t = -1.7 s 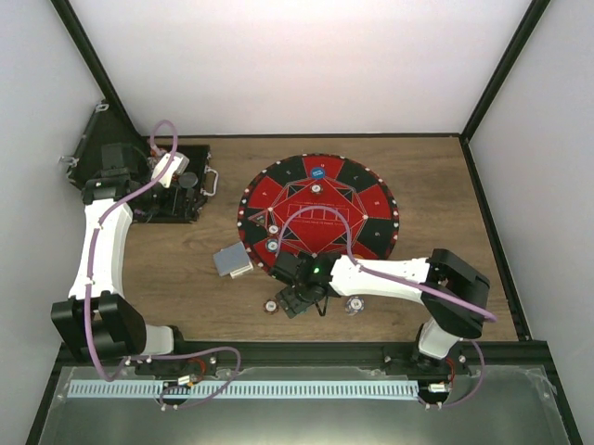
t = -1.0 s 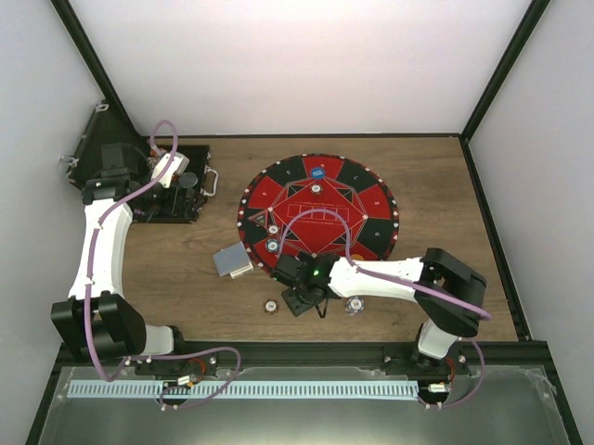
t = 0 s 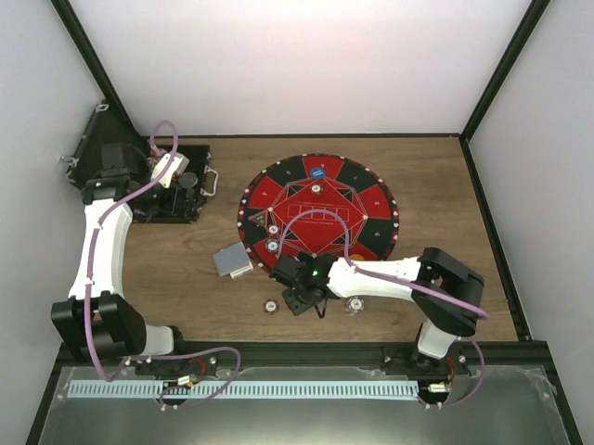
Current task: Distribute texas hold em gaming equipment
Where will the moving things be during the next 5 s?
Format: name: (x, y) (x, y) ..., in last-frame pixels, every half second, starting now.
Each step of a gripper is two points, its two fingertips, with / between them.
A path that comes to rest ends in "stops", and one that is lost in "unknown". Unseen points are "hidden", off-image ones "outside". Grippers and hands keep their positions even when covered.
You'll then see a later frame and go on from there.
robot's right gripper: (292, 304)/(304, 296) (298, 278)/(311, 272) (316, 196)/(330, 193) (331, 180)/(344, 178) (329, 185)/(341, 183) (326, 173)/(346, 171) (276, 280)/(303, 263) (287, 309)/(310, 295) (291, 309)/(307, 299) (295, 306)/(307, 298) (296, 289)/(309, 282)

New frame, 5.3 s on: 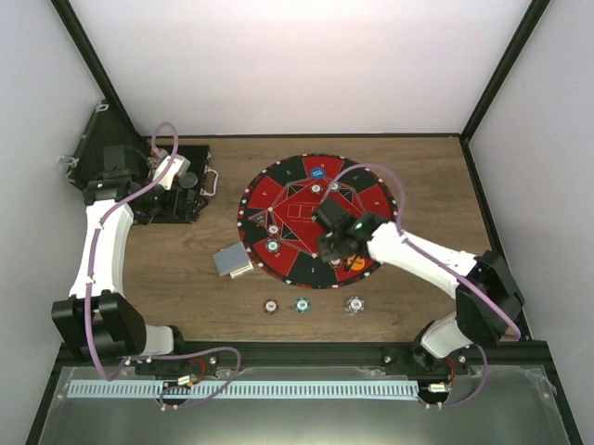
robot's right gripper: (323, 249)/(337, 245) (348, 239)/(362, 238) (346, 240)/(359, 238) (346, 239)/(371, 238) (334, 274)/(363, 272) (336, 301)/(365, 299) (346, 305)/(365, 303) (349, 304)/(364, 303) (335, 284)/(350, 282) (289, 240)/(302, 236) (272, 207)/(285, 203)

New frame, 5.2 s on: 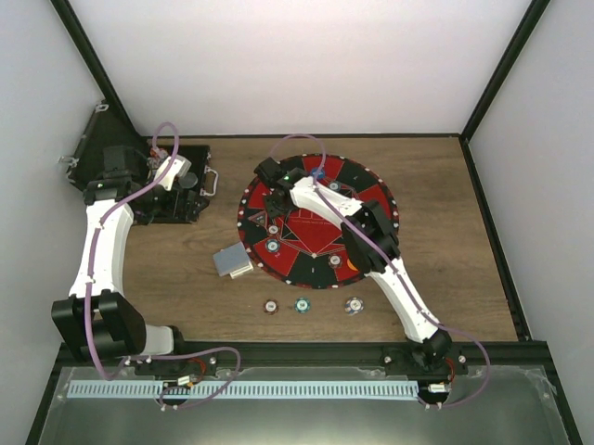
robot's right gripper: (274, 210)/(286, 206) (271, 212)/(287, 207) (279, 200)/(300, 193) (333, 268)/(362, 263) (341, 298)/(366, 296) (341, 305)/(364, 303) (343, 307)/(363, 305) stops

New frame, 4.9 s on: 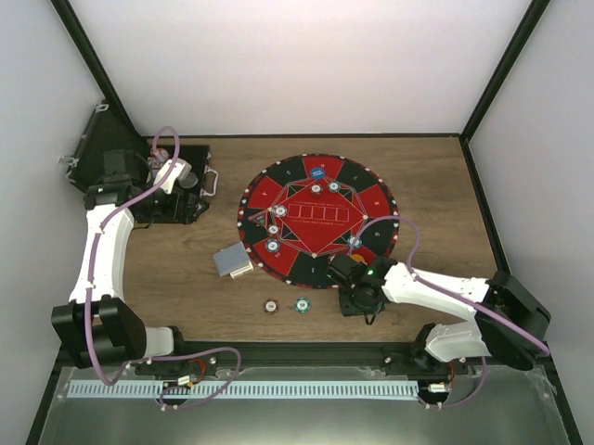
robot's right gripper: (346, 308)/(362, 307) (342, 298)/(357, 296) (336, 215)/(351, 215) (344, 179)/(356, 179) (343, 187)/(355, 187) (341, 184)/(362, 184) (335, 235)/(361, 234) (337, 305)/(365, 304) (342, 310)/(367, 309) (344, 309)/(360, 308) (342, 304)/(356, 303)

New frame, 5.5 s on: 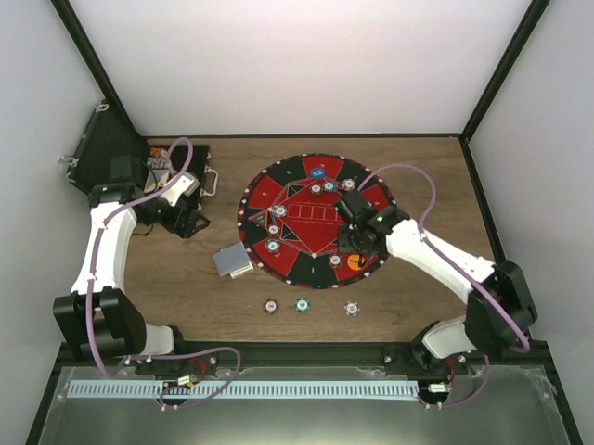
deck of blue-backed playing cards: (231, 259) (231, 259) (231, 259) (231, 259) (231, 259) (231, 259) (231, 259) (231, 259) (232, 253) (234, 247) (245, 252)
robot's left gripper: (186, 204)/(208, 223) (188, 222)/(204, 246) (194, 235)/(208, 260) (211, 244)/(223, 272) (218, 242)/(228, 272) (217, 246)/(227, 276) (216, 248)/(226, 277) (219, 252)/(226, 274) (220, 253)/(225, 272) (224, 241)/(229, 261) (238, 246)/(239, 268)
robot's right gripper: (344, 244)/(358, 244) (365, 246)/(379, 247) (362, 246)/(384, 249) (353, 231)/(385, 235) (344, 233)/(377, 236) (343, 230)/(376, 234) (342, 229)/(373, 233) (340, 230)/(370, 233) (334, 230)/(363, 233) (303, 225)/(322, 229) (263, 245)/(277, 250)

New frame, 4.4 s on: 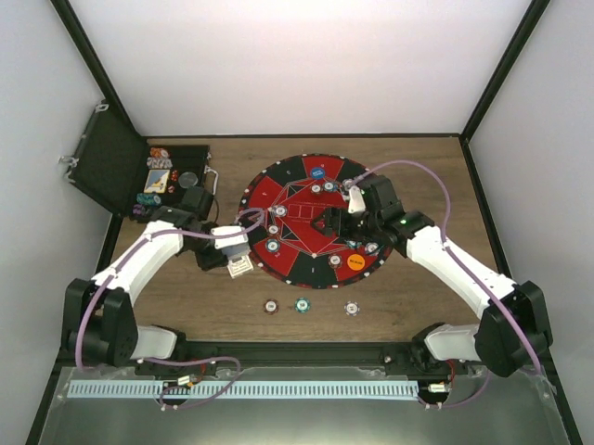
deck of blue-backed playing cards: (233, 247) (244, 251) (251, 255) (252, 253) (252, 253) (252, 253) (251, 254) (250, 254) (247, 253) stops
robot's left gripper: (222, 244)/(226, 263) (237, 246)/(239, 268) (241, 247)/(242, 270) (244, 245)/(245, 267) (252, 230)/(256, 268) (253, 238)/(256, 269) (251, 242)/(253, 267) (248, 244)/(250, 268) (245, 242)/(247, 266) stops
robot's right gripper: (311, 225)/(332, 228) (266, 242)/(280, 247) (256, 247)/(267, 253) (250, 248)/(255, 252) (250, 250)/(252, 252) (249, 249)/(250, 252) (248, 250)/(250, 253) (246, 251)/(252, 257) (248, 250)/(256, 255) (256, 243)/(262, 246) (237, 243)/(247, 248)

